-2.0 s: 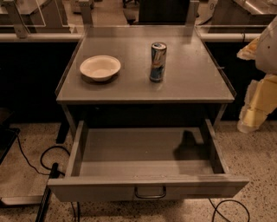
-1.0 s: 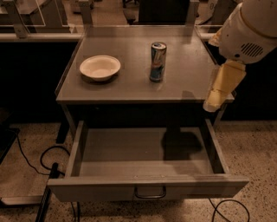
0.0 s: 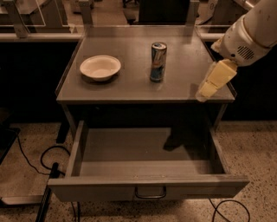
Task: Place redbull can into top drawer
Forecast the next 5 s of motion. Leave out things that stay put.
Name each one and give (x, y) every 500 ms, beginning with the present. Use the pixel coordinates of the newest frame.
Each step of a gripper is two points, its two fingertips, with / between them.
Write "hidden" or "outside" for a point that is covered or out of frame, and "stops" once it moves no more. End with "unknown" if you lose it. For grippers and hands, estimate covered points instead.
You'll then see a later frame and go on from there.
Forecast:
robot gripper: (200, 98)/(213, 47) (194, 92)/(209, 47) (193, 93)/(209, 49) (176, 83)/(192, 42) (159, 77)/(174, 38) (154, 75)/(170, 38) (159, 71)/(178, 36) (158, 68)/(178, 35) (158, 71)/(177, 39) (151, 72)/(169, 41) (149, 71)/(164, 44)

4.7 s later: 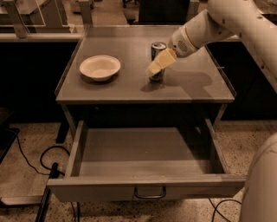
blue and silver Red Bull can: (158, 62) (157, 62) (157, 63) (157, 63) (157, 64) (158, 64) (163, 66) (168, 71) (177, 85) (181, 108) (180, 115)
robot gripper: (149, 73)/(167, 42) (149, 70)/(162, 45) (148, 67)/(157, 49) (148, 65)/(154, 52) (148, 65)/(154, 52) (150, 66)/(156, 52) (153, 67)/(159, 54) (159, 71)/(163, 59) (167, 83)/(172, 70) (169, 107)/(174, 93) (168, 113)/(173, 100)

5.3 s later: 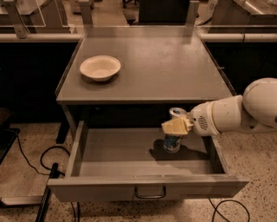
blue and silver Red Bull can: (175, 130) (173, 132) (168, 139) (164, 139) (161, 137) (159, 137) (158, 137) (158, 138) (157, 139) stops
robot gripper: (163, 128)/(169, 116) (161, 130)/(168, 118) (156, 137)/(164, 126) (153, 136)/(162, 126) (150, 134)/(161, 125) (149, 134)/(160, 125) (148, 134)/(160, 125) (148, 135)/(160, 127) (147, 136)/(159, 128) stops

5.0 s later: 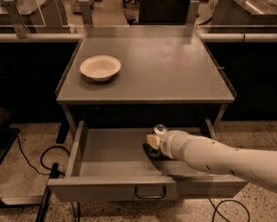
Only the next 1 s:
robot gripper: (148, 138)/(160, 130) (147, 139)/(161, 130) (146, 139)/(166, 128)

